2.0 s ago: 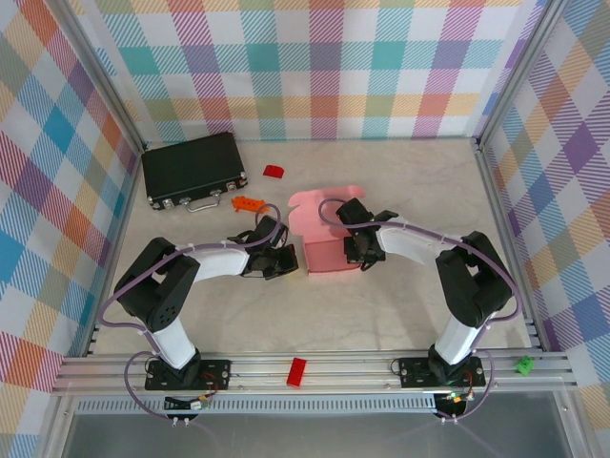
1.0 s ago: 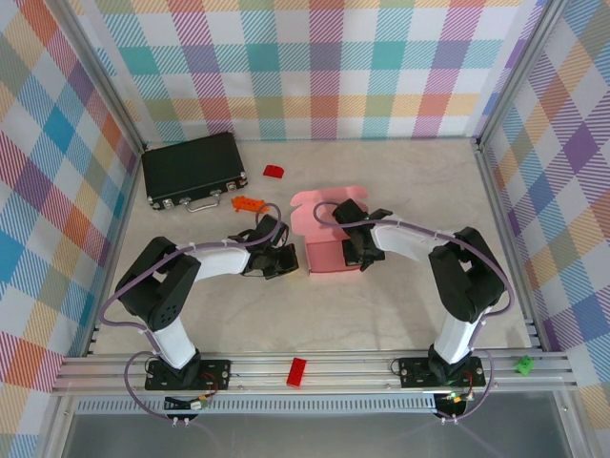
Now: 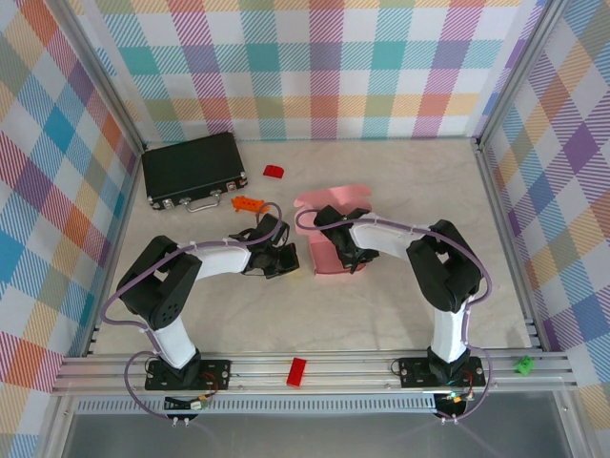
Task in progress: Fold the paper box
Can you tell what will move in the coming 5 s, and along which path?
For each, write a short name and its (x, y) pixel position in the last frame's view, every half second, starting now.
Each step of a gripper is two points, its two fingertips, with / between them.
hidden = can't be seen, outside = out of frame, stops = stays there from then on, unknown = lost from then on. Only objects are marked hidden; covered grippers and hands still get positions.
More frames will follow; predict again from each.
robot's left gripper: (296, 268)/(296, 268) (296, 268)/(297, 268) (296, 266)/(297, 266) (290, 259)/(291, 259) (275, 227)/(286, 227) (268, 203)/(292, 209) (279, 205)/(300, 213) (286, 207)/(302, 213) (293, 210)/(304, 213) (295, 213)/(302, 215) (296, 215)/(300, 216)
robot's right gripper: (364, 257)/(366, 256) (361, 258)/(367, 256) (362, 252)/(372, 250) (373, 250)/(386, 251) (378, 227)/(391, 228) (369, 213)/(381, 206) (366, 212)/(378, 202) (364, 212)/(375, 203) (364, 213)/(372, 206) stops

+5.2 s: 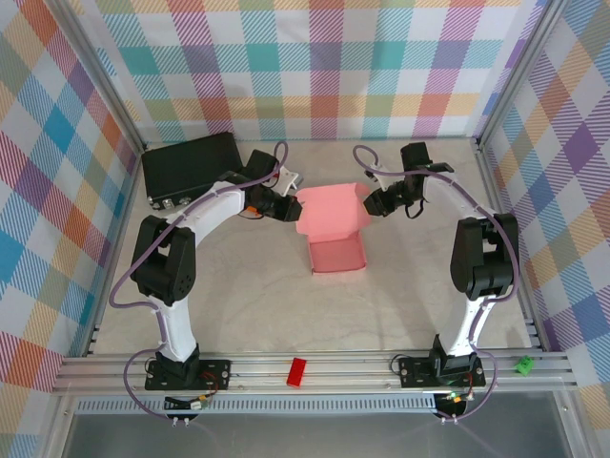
pink paper box: (335, 229) (331, 224) (326, 219) (321, 217) (319, 218) (318, 219) (317, 221) (316, 221) (315, 223) stops
robot's left gripper: (298, 215)/(300, 216) (300, 212)/(300, 212) (297, 201)/(297, 201) (294, 202)/(294, 202) (292, 206)/(292, 206) (291, 207)/(291, 207) (290, 208)/(290, 208) (288, 209)/(288, 209) (288, 210)/(288, 210) (287, 212)/(287, 212) (288, 216)/(288, 216)
robot's right gripper: (365, 208)/(368, 206) (364, 206)/(364, 206) (360, 204)/(361, 204) (353, 204)/(354, 204) (351, 207)/(351, 206) (348, 207)/(349, 207) (346, 209)/(349, 208) (345, 211)/(349, 210) (346, 213)/(346, 212) (344, 215)/(345, 215) (342, 220)/(343, 220)

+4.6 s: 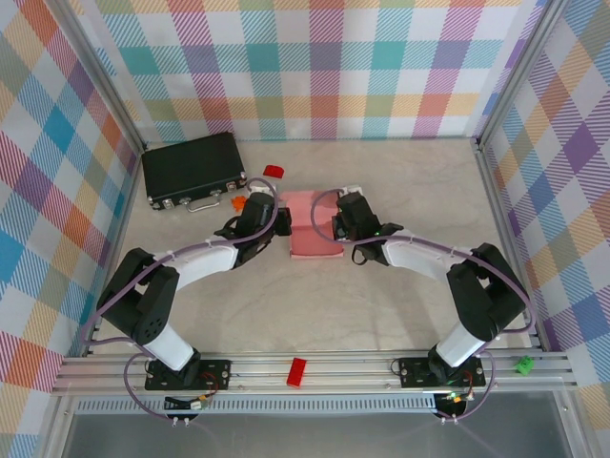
pink paper box: (315, 224) (315, 227) (315, 230) (315, 234) (315, 236) (315, 238) (315, 239) (315, 240) stops
robot's left gripper: (287, 213)/(287, 213) (288, 217)/(288, 217) (289, 220)/(290, 220) (289, 225)/(291, 224) (288, 227)/(289, 227) (288, 228)/(290, 228) (289, 230)/(289, 230) (289, 231)/(291, 231) (290, 235)/(291, 235) (288, 243)/(288, 243) (287, 247)/(287, 247)
robot's right gripper: (343, 216)/(344, 216) (342, 220)/(343, 220) (343, 224)/(343, 224) (342, 227)/(342, 226) (341, 230)/(343, 229) (341, 233)/(344, 233) (341, 235)/(342, 235) (341, 238)/(342, 238) (341, 241)/(342, 241) (341, 248)/(341, 248) (340, 251)/(342, 251)

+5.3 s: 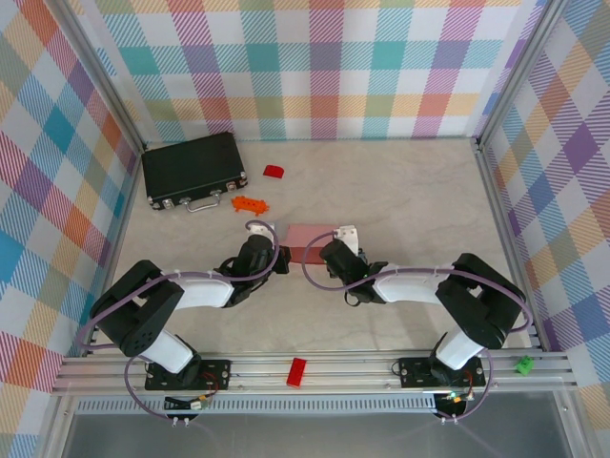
robot's left gripper: (287, 249)/(287, 249) (287, 249)/(287, 249) (288, 250)/(288, 250) (289, 250)/(289, 250) (285, 252)/(292, 252) (280, 252)/(291, 252) (273, 255)/(287, 255) (242, 253)/(261, 251) (228, 240)/(253, 237) (250, 211)/(275, 208) (278, 227)/(296, 225)
robot's right gripper: (338, 252)/(344, 252) (339, 258)/(349, 256) (340, 258)/(350, 256) (341, 262)/(351, 260) (340, 262)/(352, 261) (340, 264)/(354, 262) (340, 268)/(356, 265) (353, 274)/(371, 272) (380, 266)/(398, 268) (364, 235)/(383, 237) (342, 249)/(359, 250)

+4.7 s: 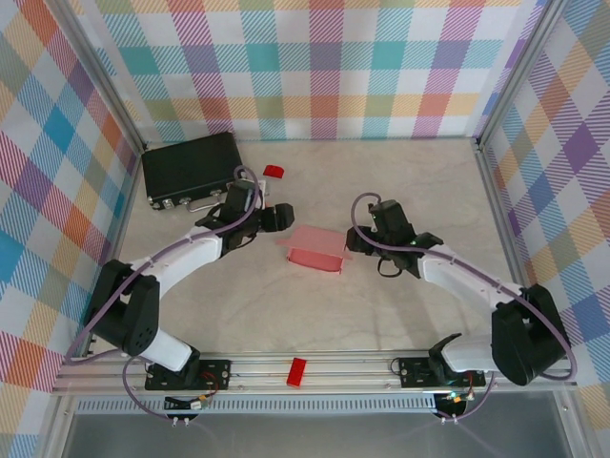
robot's left gripper: (266, 214)/(288, 212) (280, 238)/(296, 236) (283, 248)/(295, 247) (286, 250)/(296, 249) (287, 253)/(295, 251) (288, 262)/(296, 259) (279, 262)/(295, 256) (262, 234)/(283, 230) (275, 233)/(292, 232) (278, 255)/(291, 252) (278, 247)/(291, 244)
robot's right gripper: (352, 238)/(369, 239) (341, 252)/(357, 253) (340, 254)/(357, 255) (339, 244)/(355, 245) (332, 245)/(342, 245) (322, 232)/(330, 230) (324, 220)/(337, 216) (342, 235)/(357, 238) (327, 247)/(340, 254) (325, 247)/(338, 253) (321, 243)/(332, 248)

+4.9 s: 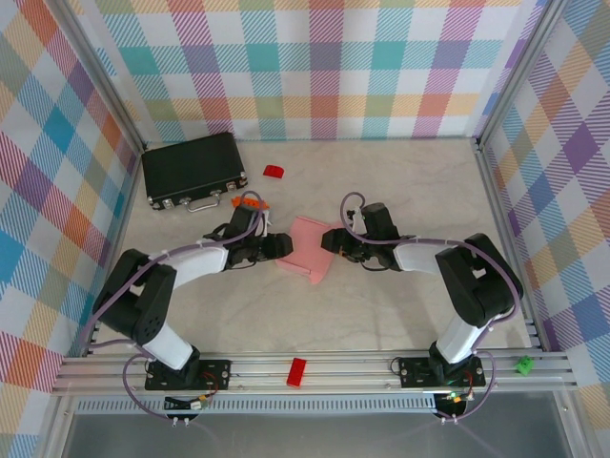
pink paper box: (310, 249) (310, 249) (311, 247) (312, 245) (313, 241) (315, 236) stops
robot's left gripper: (275, 249)/(289, 246) (283, 244)/(292, 242) (283, 246)/(290, 244) (287, 243)/(295, 241) (291, 241)/(300, 237) (294, 239)/(303, 235) (297, 245)/(307, 240) (290, 246)/(300, 241) (284, 239)/(291, 236) (294, 225)/(302, 223) (294, 226)/(303, 224)
robot's right gripper: (321, 243)/(332, 249) (320, 244)/(329, 249) (316, 244)/(323, 248) (318, 241)/(324, 245) (319, 239)/(327, 242) (319, 232)/(328, 236) (308, 215)/(316, 218) (311, 214)/(321, 215) (341, 207)/(351, 209) (327, 251)/(337, 252) (329, 253)/(338, 254)

